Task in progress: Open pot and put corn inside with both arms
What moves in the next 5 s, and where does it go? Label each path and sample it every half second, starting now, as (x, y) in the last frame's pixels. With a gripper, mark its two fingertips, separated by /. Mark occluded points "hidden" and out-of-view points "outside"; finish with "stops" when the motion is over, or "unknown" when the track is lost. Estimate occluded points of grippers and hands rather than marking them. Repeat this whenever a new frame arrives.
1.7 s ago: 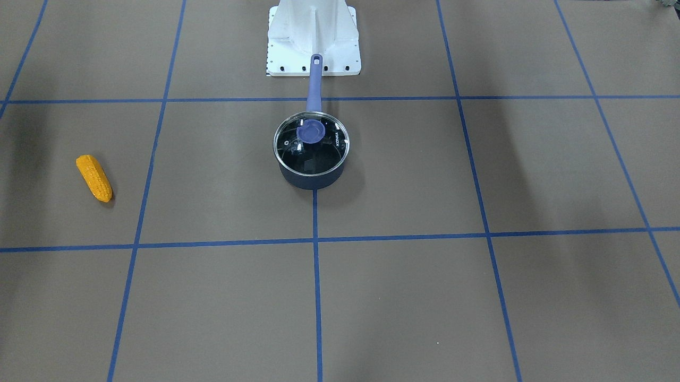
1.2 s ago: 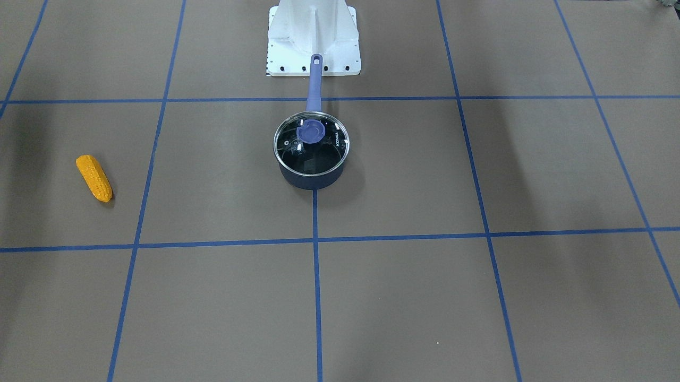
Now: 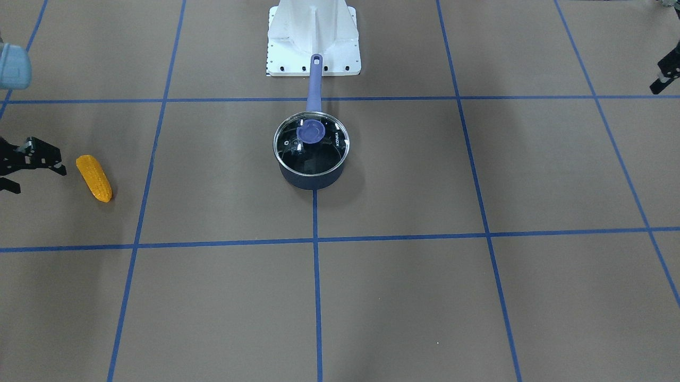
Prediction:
yellow corn cob: (95, 178) (95, 178) (94, 178) (92, 179) (90, 179) (89, 180) (96, 181) (107, 182) (119, 182) stops
robot's left gripper: outside/(659, 92) (611, 99)/(571, 96) (548, 98)/(509, 96) (518, 98)/(479, 97) (492, 99)/(453, 100) (485, 100)/(446, 101) (448, 111)/(408, 115) (394, 122)/(354, 129) (351, 128)/(311, 136) (331, 133)/(292, 142) (327, 136)/(289, 144)
robot's right gripper: (64, 173)/(21, 190) (99, 172)/(60, 191) (106, 185)/(72, 204) (108, 186)/(75, 205) (107, 184)/(79, 199) (103, 186)/(88, 194) (109, 184)/(95, 191) (126, 188)/(111, 196) (137, 190)/(122, 198) stops

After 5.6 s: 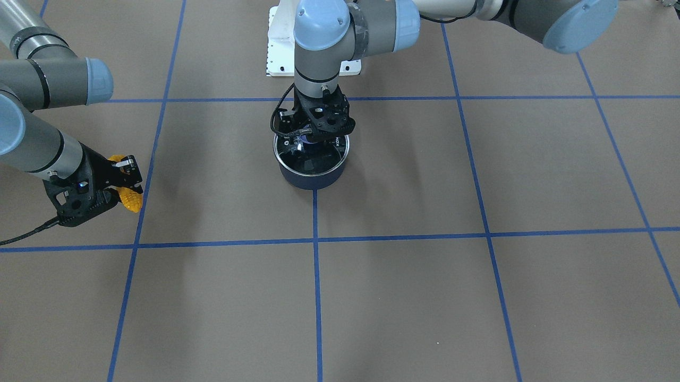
yellow corn cob: (125, 184) (127, 184) (129, 184) (144, 182) (192, 172) (238, 163) (277, 153) (294, 153) (311, 153) (317, 154) (318, 155)
glass lid with blue knob: (311, 142) (312, 139) (312, 135) (332, 130) (396, 122) (457, 118) (501, 130) (517, 138) (532, 147) (539, 150) (540, 151)
robot's left gripper: (329, 134)/(291, 143) (327, 131)/(291, 139) (321, 132)/(295, 138) (339, 109)/(312, 113) (413, 95)/(386, 94) (475, 109)/(447, 107) (523, 125)/(495, 121) (553, 143)/(526, 138) (556, 145)/(531, 139) stops
robot's right gripper: (140, 191)/(125, 199) (140, 191)/(125, 199) (141, 191)/(126, 199) (153, 192)/(137, 200) (200, 186)/(184, 192) (251, 173)/(234, 178) (289, 161)/(273, 165) (316, 150)/(300, 154) (324, 159)/(309, 162) (328, 163)/(313, 166) (335, 161)/(298, 171)

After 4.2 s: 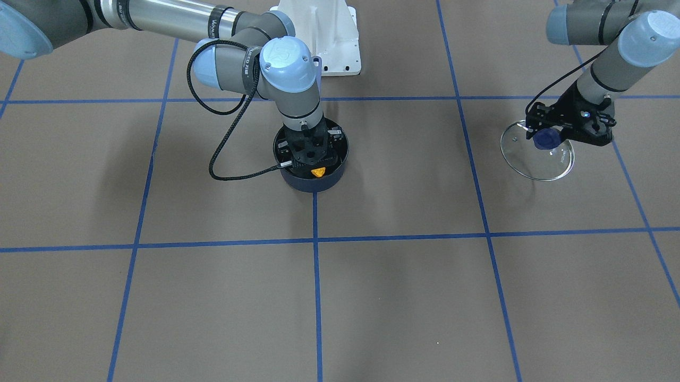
glass lid with blue knob: (538, 150) (539, 150) (541, 152) (540, 161) (538, 167) (536, 171) stops
robot's left gripper: (557, 145)/(531, 139) (558, 144)/(533, 139) (560, 146)/(535, 141) (559, 157)/(534, 152) (555, 166)/(530, 161) (556, 167)/(530, 161) (576, 166)/(542, 157) (656, 163)/(617, 152) outside outside outside
robot's right gripper: (325, 163)/(311, 166) (332, 161)/(312, 166) (328, 163)/(288, 174) (290, 170)/(248, 183) (281, 171)/(240, 184) (277, 174)/(235, 187) (225, 191)/(182, 206) (136, 212)/(90, 229) (53, 218)/(4, 235) (11, 215)/outside outside

